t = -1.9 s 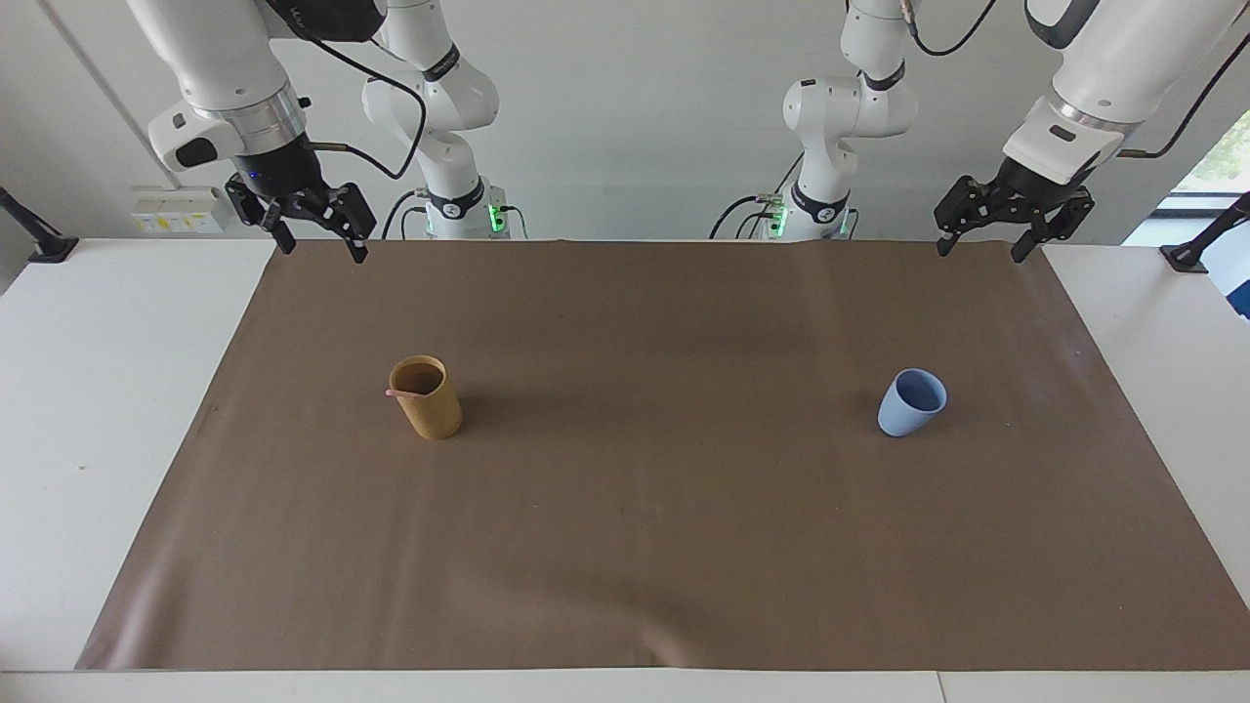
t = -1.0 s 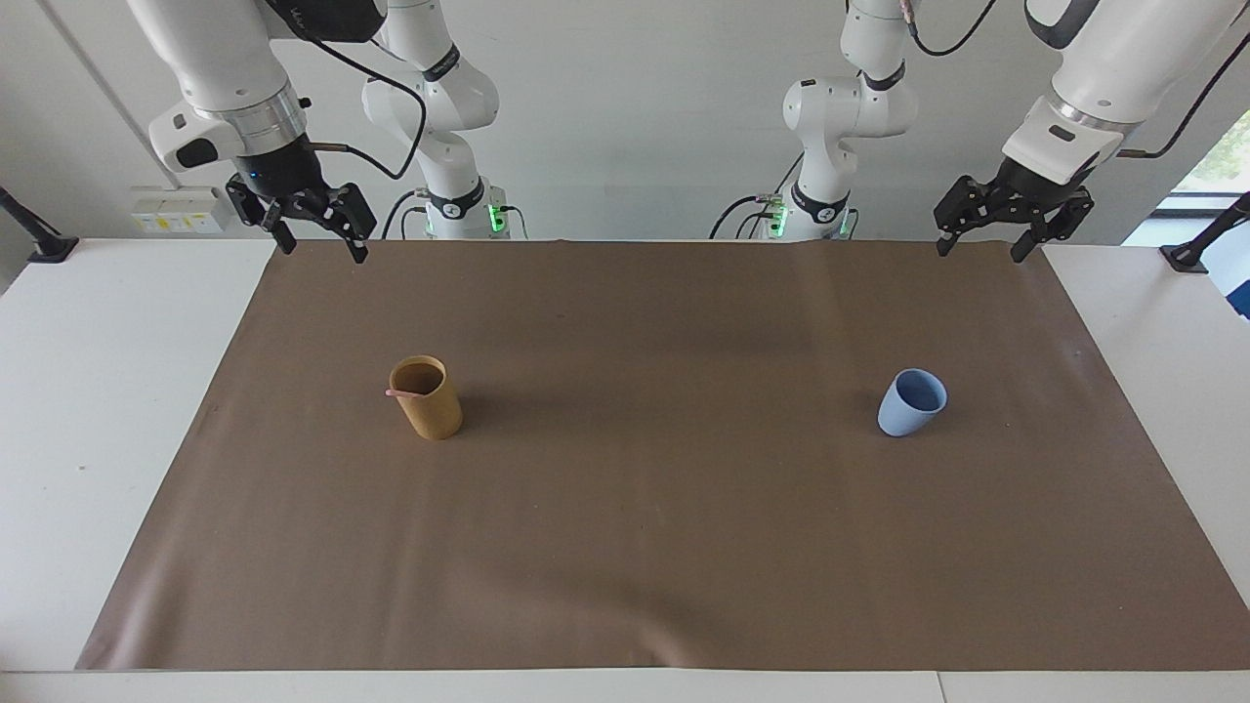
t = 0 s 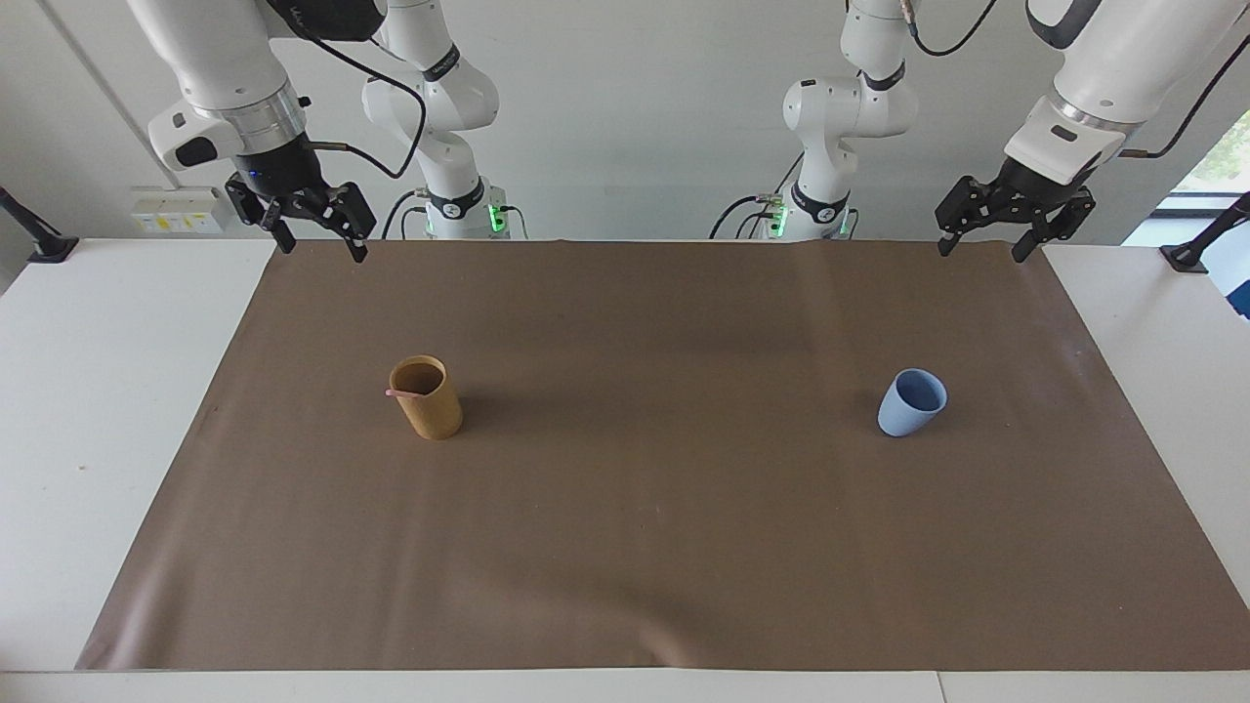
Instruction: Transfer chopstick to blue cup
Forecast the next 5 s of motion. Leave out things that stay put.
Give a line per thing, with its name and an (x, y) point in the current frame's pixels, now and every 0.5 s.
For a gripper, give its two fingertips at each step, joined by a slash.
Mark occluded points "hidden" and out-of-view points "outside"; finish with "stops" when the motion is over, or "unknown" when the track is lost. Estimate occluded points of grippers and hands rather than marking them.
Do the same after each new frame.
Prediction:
blue cup: (912, 402) (912, 402) (912, 402) (912, 402) (912, 402) (912, 402) (911, 403) (889, 397) (797, 375) (692, 351) (663, 344)
robot's left gripper: (948, 250)/(1017, 256) (950, 252)/(1019, 257) (950, 257)/(1020, 263) (952, 269)/(1019, 274) (951, 342)/(1013, 346) (928, 398)/(985, 400) (926, 407)/(962, 407) (925, 402)/(927, 402) (817, 381)/(819, 382) (701, 349)/(704, 349) (668, 343)/(688, 346)

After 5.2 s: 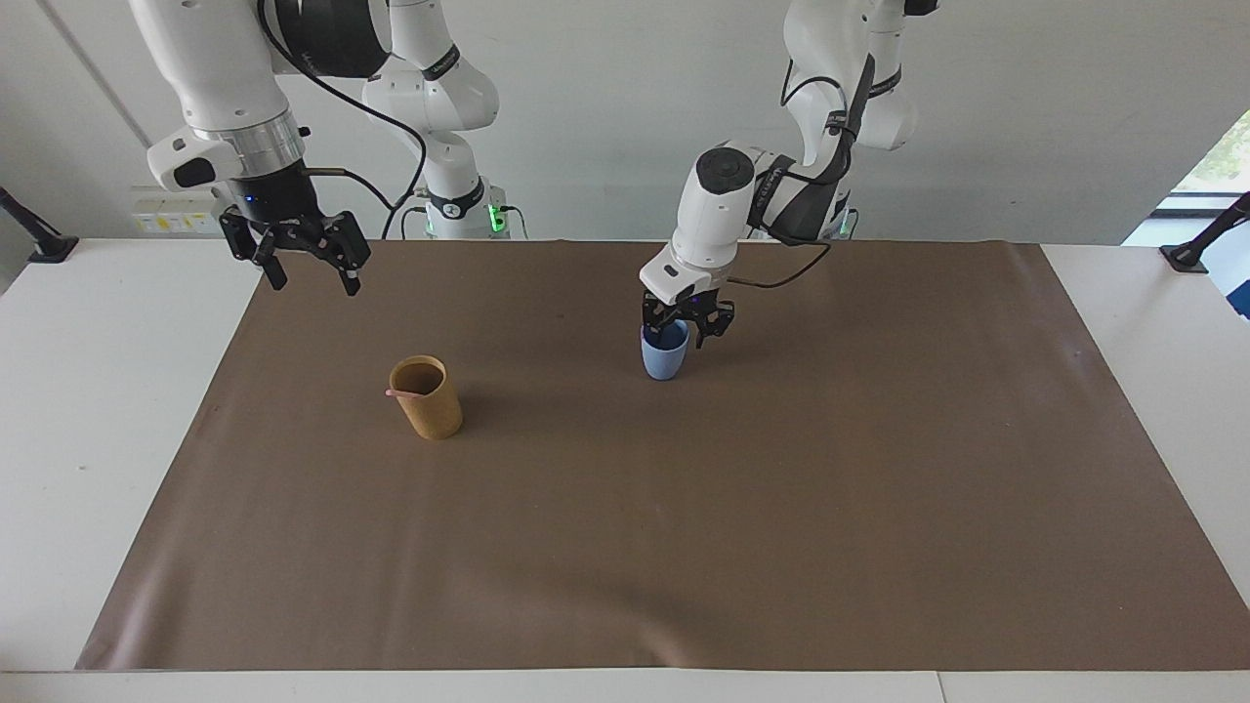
pink chopstick: (416, 406) (416, 406) (416, 406) (416, 406) (416, 406) (413, 404) (407, 399) (390, 354) (449, 323) (556, 305) (633, 300)
robot's left gripper: (660, 341)/(696, 346) (707, 316)/(762, 325) (871, 292)/(933, 301) (971, 244)/(1043, 252) (969, 242)/(1040, 250) stops
robot's right gripper: (284, 288)/(353, 294) (315, 360)/(384, 361) (363, 412)/(428, 404) (364, 413)/(426, 402) (378, 401)/(421, 392) (400, 398)/(406, 397) (391, 395)/(397, 394) (367, 341)/(374, 339) (421, 318)/(427, 316) (543, 296)/(549, 295) (629, 285)/(635, 284)

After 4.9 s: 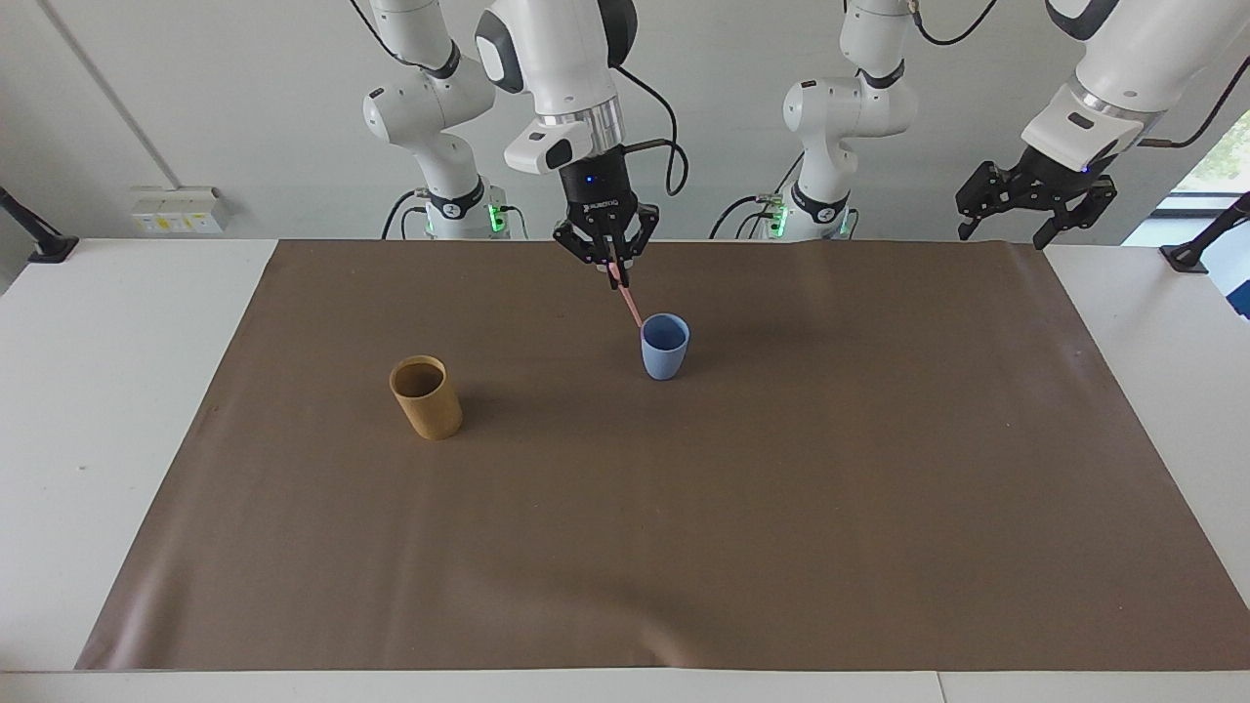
pink chopstick: (627, 297) (662, 319) (667, 339) (662, 350) stops
robot's right gripper: (617, 287)/(623, 286) (658, 306)/(663, 306) (659, 318)/(665, 318) (630, 322)/(684, 317) (545, 313)/(610, 314) (426, 277)/(496, 283) (335, 241)/(405, 249) (293, 227)/(362, 234) (287, 233)/(358, 237) stops

